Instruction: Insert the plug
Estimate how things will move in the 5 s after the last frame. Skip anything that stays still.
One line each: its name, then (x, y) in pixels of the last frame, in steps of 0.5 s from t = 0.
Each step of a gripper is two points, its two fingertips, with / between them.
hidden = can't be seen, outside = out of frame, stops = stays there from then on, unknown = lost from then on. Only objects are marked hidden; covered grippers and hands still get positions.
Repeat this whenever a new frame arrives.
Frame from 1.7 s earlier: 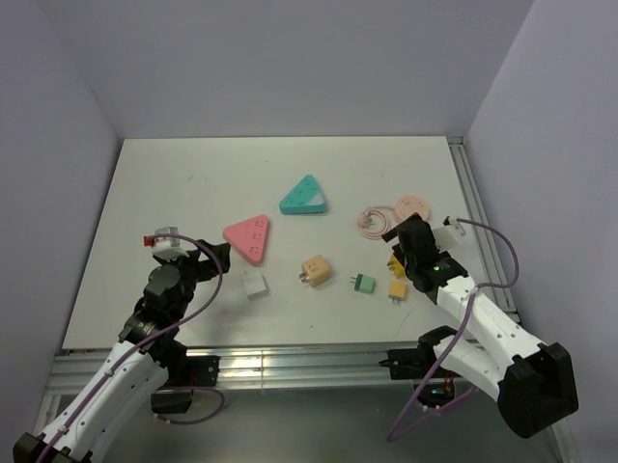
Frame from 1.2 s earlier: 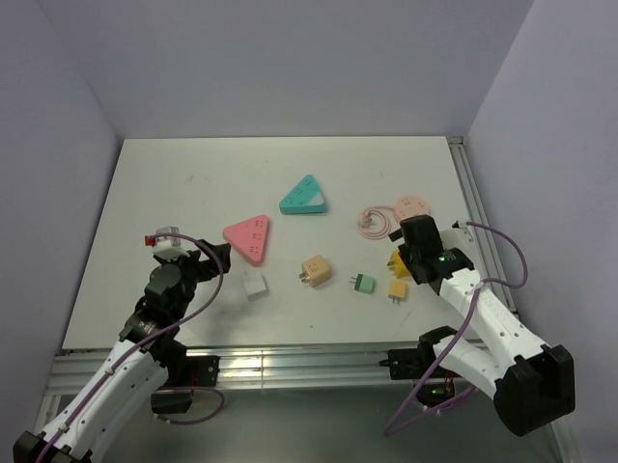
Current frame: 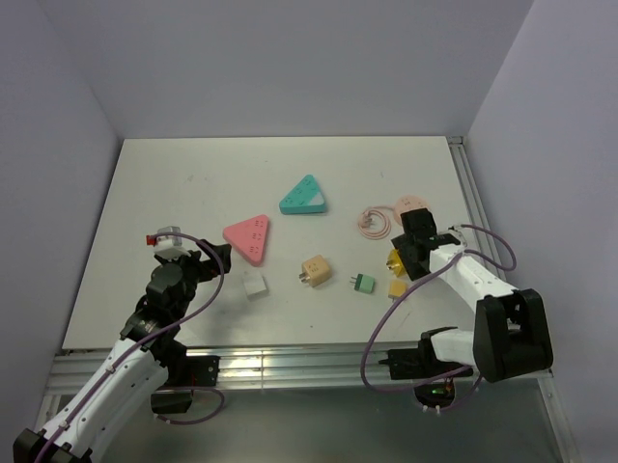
yellow cube plug adapter: (399, 261) (392, 253) (383, 245) (361, 237) (342, 233) (327, 230) (320, 227) (318, 229) (316, 231) (315, 232) (311, 235)
robot's left gripper: (200, 251)/(228, 244) (202, 249)/(230, 243) (221, 235)/(243, 229) (237, 219)/(256, 214) (262, 221)/(280, 219) (288, 228)/(305, 229) (298, 232)/(317, 237) (301, 230)/(322, 236) (301, 227)/(324, 231) stops
robot's right gripper: (399, 249)/(410, 269) (399, 243)/(410, 263) (381, 229)/(395, 248) (359, 222)/(374, 239) (339, 218)/(354, 236) (325, 215)/(338, 234) (319, 212)/(330, 233) (315, 215)/(327, 236) (311, 218)/(323, 239) (311, 219)/(323, 239) (312, 215)/(329, 240)

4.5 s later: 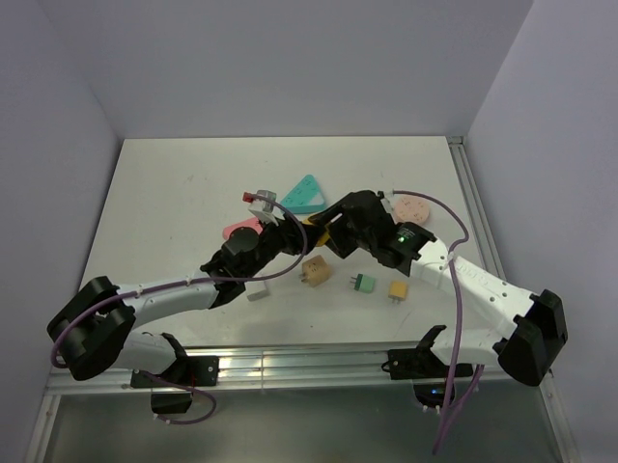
yellow cube plug adapter: (315, 232) (310, 235) (299, 232) (290, 236) (295, 239) (298, 243) (297, 251) (296, 256) (296, 254) (296, 248) (299, 225)
robot's left gripper: (307, 223)/(324, 226) (305, 227)/(322, 230) (288, 228)/(305, 229) (276, 232)/(289, 227) (291, 236)/(297, 226) (296, 242)/(299, 231) (295, 252)/(297, 242) (297, 257)/(298, 246) (298, 256)/(299, 245) (279, 246)/(286, 232) (230, 226)/(249, 212)
robot's right gripper: (311, 219)/(323, 239) (312, 215)/(329, 240) (338, 215)/(360, 232) (325, 235)/(349, 231) (314, 252)/(332, 229) (306, 267)/(318, 233) (297, 264)/(305, 228) (293, 270)/(295, 240) (293, 269)/(294, 244) (290, 261)/(296, 240) (291, 230)/(305, 218)

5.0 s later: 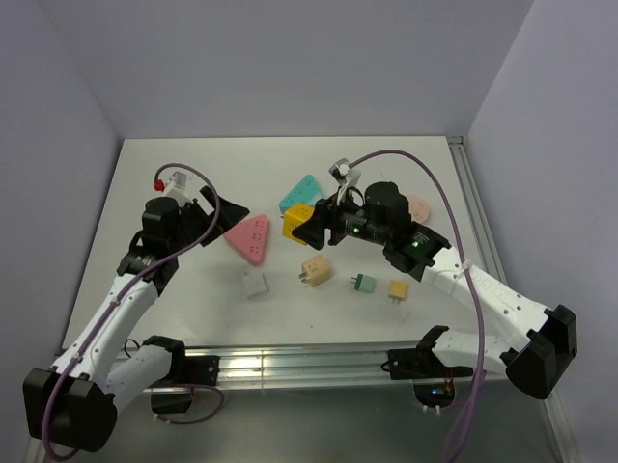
yellow cube plug adapter: (299, 223) (311, 231) (309, 231) (303, 232) (309, 235) (310, 238) (307, 237) (301, 236) stops
pink triangular power strip: (249, 237) (249, 237) (252, 238) (260, 240) (276, 248) stops
robot's left gripper: (227, 224)/(247, 210) (215, 210)/(234, 192) (227, 222)/(245, 206) (247, 224)/(266, 212) (271, 232)/(290, 224) (277, 231)/(296, 224) (275, 221)/(293, 210) (252, 221)/(269, 208) (249, 236)/(266, 223) (250, 239)/(265, 227) (252, 241)/(267, 230)
robot's right gripper: (293, 230)/(308, 219) (304, 235)/(321, 231) (292, 232)/(312, 234) (292, 232)/(313, 236) (299, 233)/(320, 238) (298, 241)/(319, 245) (295, 239)/(315, 242) (288, 238)/(308, 239) stops

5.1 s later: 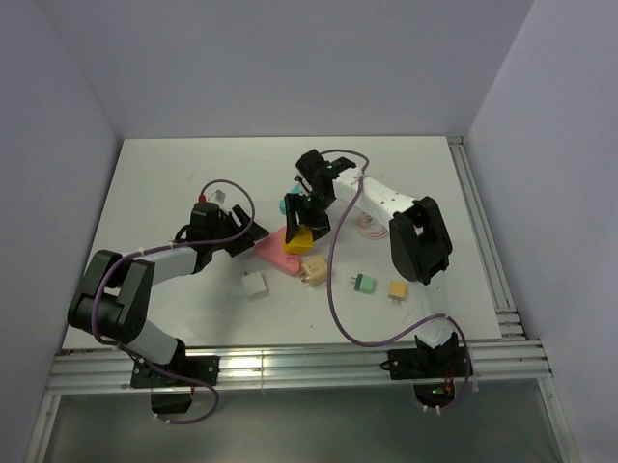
robot's left gripper: (254, 243)/(267, 232) (257, 245)/(269, 236) (261, 242)/(269, 237) (272, 238)/(279, 234) stops

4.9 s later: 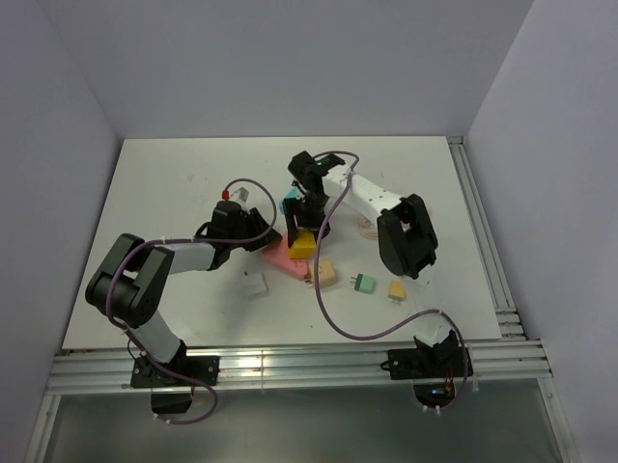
robot's left gripper: (274, 239)/(280, 236) (273, 236)/(279, 234) (262, 232)/(268, 228) (266, 245)/(272, 242) (270, 243)/(275, 241) (271, 242)/(275, 240) (271, 241)/(275, 238) (268, 243)/(275, 239) (248, 242)/(267, 233) (242, 242)/(261, 233) (239, 242)/(259, 233)
robot's right gripper: (291, 247)/(311, 247) (292, 247)/(313, 244) (293, 247)/(314, 244) (293, 246)/(313, 243) (293, 244)/(313, 242) (293, 245)/(313, 244) (292, 244)/(313, 241) (292, 243)/(312, 240) (288, 241)/(309, 239) (281, 243)/(307, 242) (279, 241)/(307, 239)

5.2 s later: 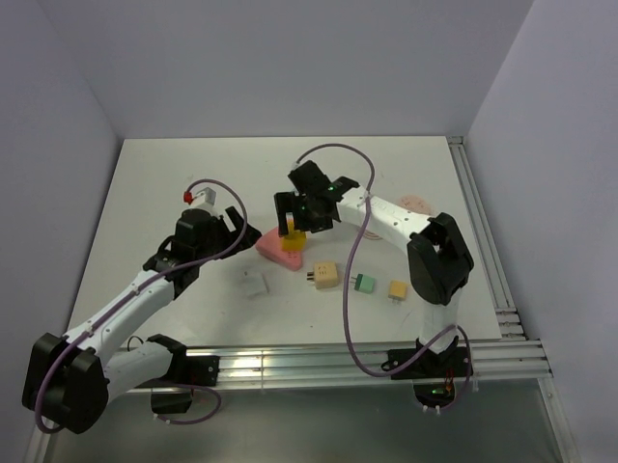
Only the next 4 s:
yellow cube plug adapter: (294, 236) (294, 236) (293, 238) (288, 238) hidden hidden hidden hidden (206, 225)
pink triangular power strip: (281, 247) (281, 247) (282, 248) (279, 248) (232, 244) (201, 240) stops
robot's left gripper: (237, 241)/(259, 233) (248, 240)/(274, 232) (276, 231)/(307, 229) (276, 235)/(305, 236) (238, 240)/(262, 238) (196, 232)/(227, 219) (198, 215)/(228, 200) (240, 203)/(271, 194) (258, 195)/(288, 188)
robot's right gripper: (280, 235)/(310, 231) (305, 221)/(335, 222) (359, 213)/(388, 225) (367, 213)/(394, 227) (369, 212)/(396, 227) (367, 214)/(394, 228) (364, 217)/(390, 230) (363, 222)/(389, 232) (359, 220)/(384, 229)

